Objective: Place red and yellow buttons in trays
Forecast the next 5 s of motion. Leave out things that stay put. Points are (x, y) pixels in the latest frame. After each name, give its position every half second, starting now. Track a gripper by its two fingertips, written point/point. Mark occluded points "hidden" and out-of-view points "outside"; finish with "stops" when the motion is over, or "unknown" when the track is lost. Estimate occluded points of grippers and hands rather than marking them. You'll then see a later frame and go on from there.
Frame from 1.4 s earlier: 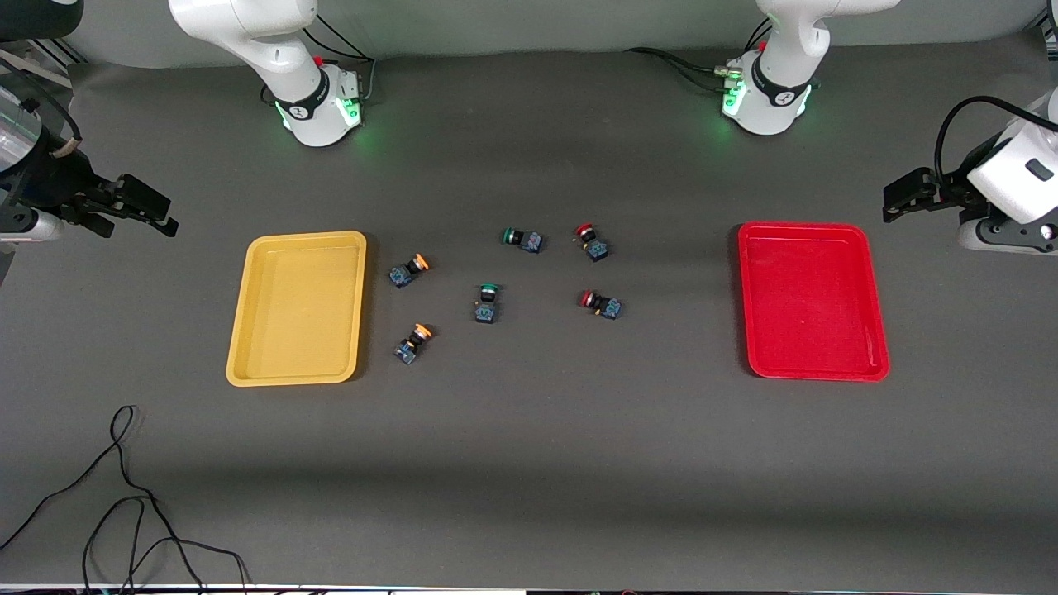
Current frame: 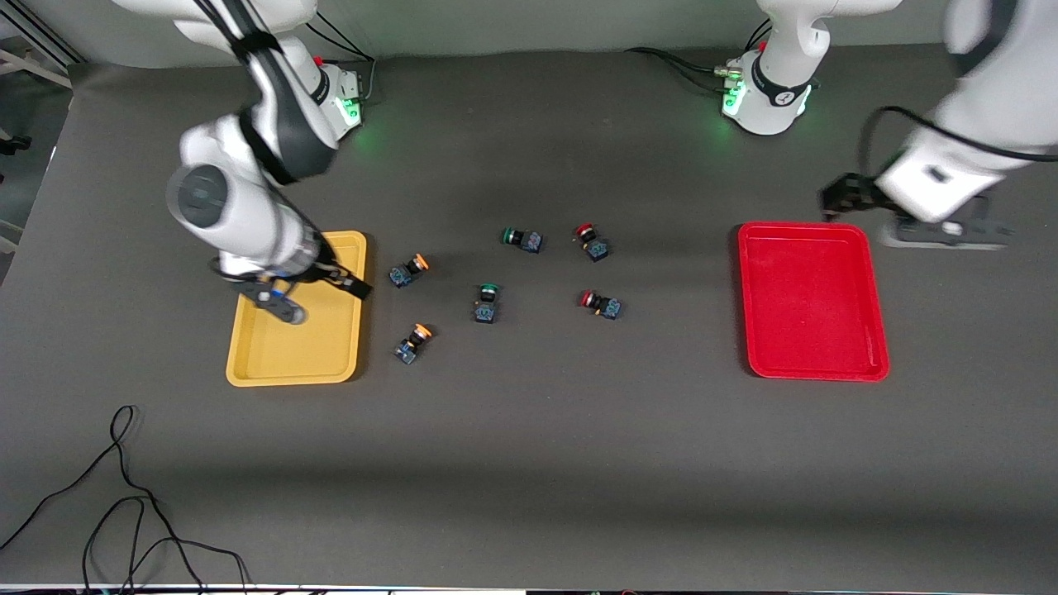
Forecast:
yellow-capped push button: (408, 269) (408, 269) (408, 269) (408, 269) (386, 266) (320, 268) (301, 277) (302, 282) (302, 283) hidden hidden
yellow-capped push button: (413, 344) (413, 344) (413, 344) (413, 344) (413, 344) (413, 344) (413, 344) (413, 344) (413, 344) (413, 344) (383, 345)
red-capped push button: (592, 243) (592, 243) (592, 243) hidden hidden hidden hidden (770, 258) (782, 293) (787, 313) (787, 314)
robot's left gripper: (828, 217)/(893, 218) (650, 202)/(705, 193) (565, 206)/(613, 193) (571, 246)/(608, 230) (581, 247)/(608, 233) (582, 242)/(598, 235) (604, 241)/(624, 236) (730, 247)/(752, 246) (792, 297)/(812, 297) (775, 312)/(807, 311) (788, 305)/(839, 295)
robot's right gripper: (329, 270)/(366, 293) (379, 272)/(409, 298) (389, 265)/(417, 291) (394, 266)/(413, 283) (382, 265)/(396, 277) (298, 266)/(313, 277) (289, 272)/(305, 283) (272, 279)/(304, 301) (317, 315)/(354, 339) (384, 335)/(417, 360) (392, 343)/(415, 361)

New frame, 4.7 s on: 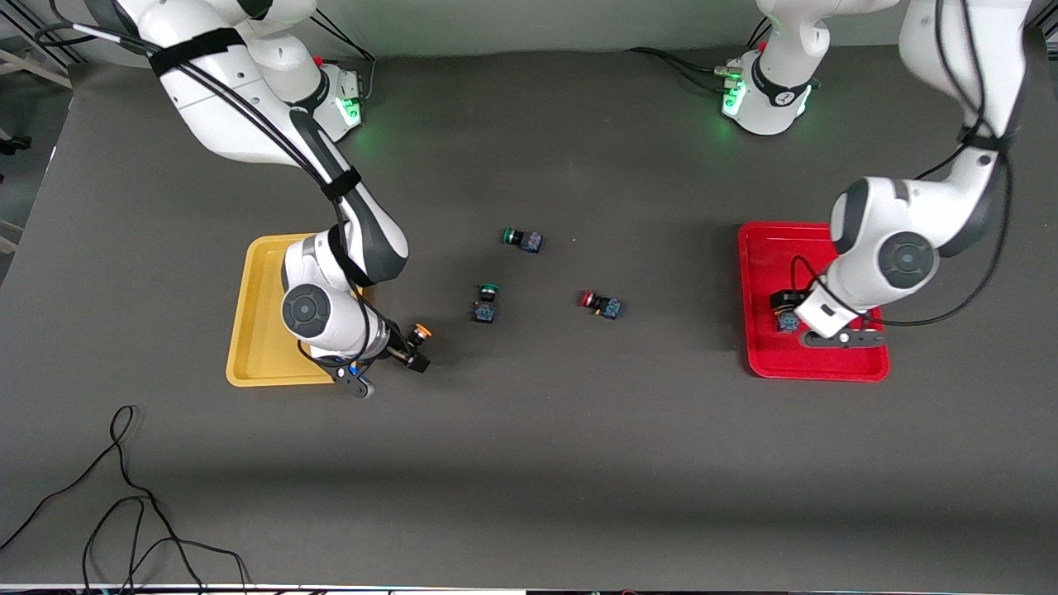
yellow-capped push button: (413, 344) (369, 346) (325, 348) (304, 351) (313, 349) stops
red-capped push button: (602, 304) (602, 304) (602, 304) (602, 304) (602, 304) (618, 303) (752, 280) (824, 281) (828, 301) stops
robot's left gripper: (781, 307)/(825, 306) (762, 310)/(810, 292) (630, 313)/(663, 280) (609, 335)/(626, 297) (609, 323)/(616, 306) (620, 328)/(631, 312) (738, 292)/(760, 284) (825, 309)/(846, 306) (818, 317)/(852, 314) (863, 307)/(917, 303) (908, 249)/(973, 248)
robot's right gripper: (390, 336)/(422, 361) (397, 347)/(412, 358) (359, 353)/(371, 362) (292, 357)/(305, 364) (301, 351)/(316, 359) (258, 341)/(296, 362) (175, 292)/(227, 299) (107, 251)/(168, 252) stops

